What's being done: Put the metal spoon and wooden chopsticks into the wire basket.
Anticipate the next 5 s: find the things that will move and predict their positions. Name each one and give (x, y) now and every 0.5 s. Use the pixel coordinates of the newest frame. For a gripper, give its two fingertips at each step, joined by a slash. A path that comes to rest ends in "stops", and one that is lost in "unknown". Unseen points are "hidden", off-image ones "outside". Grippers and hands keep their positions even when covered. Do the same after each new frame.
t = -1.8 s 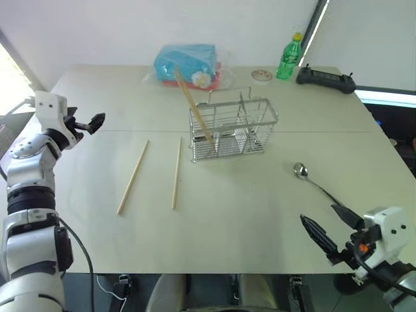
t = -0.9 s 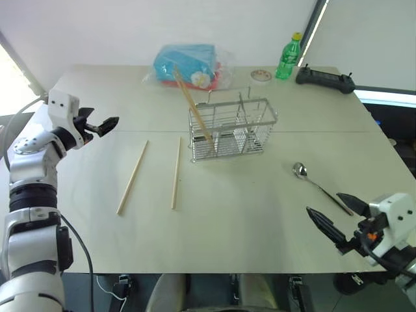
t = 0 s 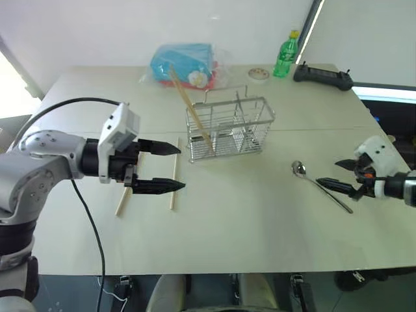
metal spoon: (320, 187) (320, 187) (319, 185) (320, 184) (296, 109) (279, 97) (264, 105) (250, 113) (251, 112) (252, 111) (255, 112)
left gripper: (186, 185)/(181, 152) (192, 185)/(186, 151) (194, 181)/(187, 148) (194, 169)/(185, 135) (193, 144)/(183, 113) (193, 136)/(182, 105) (193, 132)/(181, 101) (194, 128)/(181, 97) (165, 126)/(148, 105) (144, 133)/(123, 120) (145, 149)/(123, 137)
right gripper: (315, 180)/(334, 163) (302, 183)/(316, 166) (303, 179)/(308, 172) (305, 178)/(307, 174) (288, 100)/(294, 90) (273, 78)/(284, 70) (260, 74)/(276, 72) (247, 71)/(268, 73) (269, 109)/(291, 94) (277, 150)/(299, 123) (271, 168)/(295, 142)

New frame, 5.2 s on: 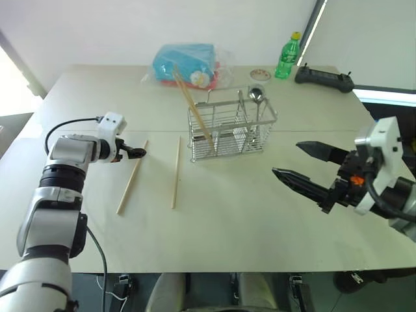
metal spoon: (257, 113) (259, 114) (264, 112) (265, 114) (266, 114) (266, 114) (264, 114) (264, 114) (264, 114) (265, 115) (261, 115)
wooden chopstick: (133, 177) (117, 172) (126, 76) (175, 56) (215, 69) (219, 87) (221, 112) stops
left gripper: (146, 152)/(124, 141) (138, 149)/(135, 146) (124, 44)/(120, 42) (176, 17)/(171, 16) (222, 6)/(218, 7) (231, 44)/(222, 42) (204, 0)/(178, 0) (197, 61)/(176, 57) (190, 123)/(174, 115) (190, 147)/(177, 139) (191, 147)/(180, 140)
right gripper: (272, 170)/(296, 144) (270, 186)/(291, 158) (272, 189)/(293, 162) (277, 184)/(299, 160) (281, 178)/(304, 156) (285, 168)/(309, 148) (285, 161)/(309, 143) (285, 161)/(309, 145) (285, 162)/(309, 147) (285, 165)/(309, 151) (281, 172)/(304, 155)

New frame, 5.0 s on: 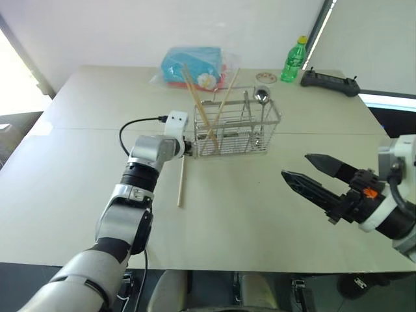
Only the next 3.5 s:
wooden chopstick: (182, 172) (173, 171) (170, 171) (176, 122) (183, 61) (206, 53) (216, 98) (221, 109)
left gripper: (191, 147)/(180, 140) (186, 143)/(182, 142) (181, 142)/(178, 141) (183, 91)/(179, 90) (185, 26)/(180, 26) (214, 0)/(209, 0) (229, 31)/(218, 29) (210, 35)/(186, 22)
right gripper: (281, 172)/(304, 155) (281, 170)/(306, 153) (283, 163)/(307, 147) (282, 161)/(305, 145) (280, 159)/(302, 143) (284, 158)/(307, 142) (288, 156)/(311, 141) (296, 152)/(320, 136)

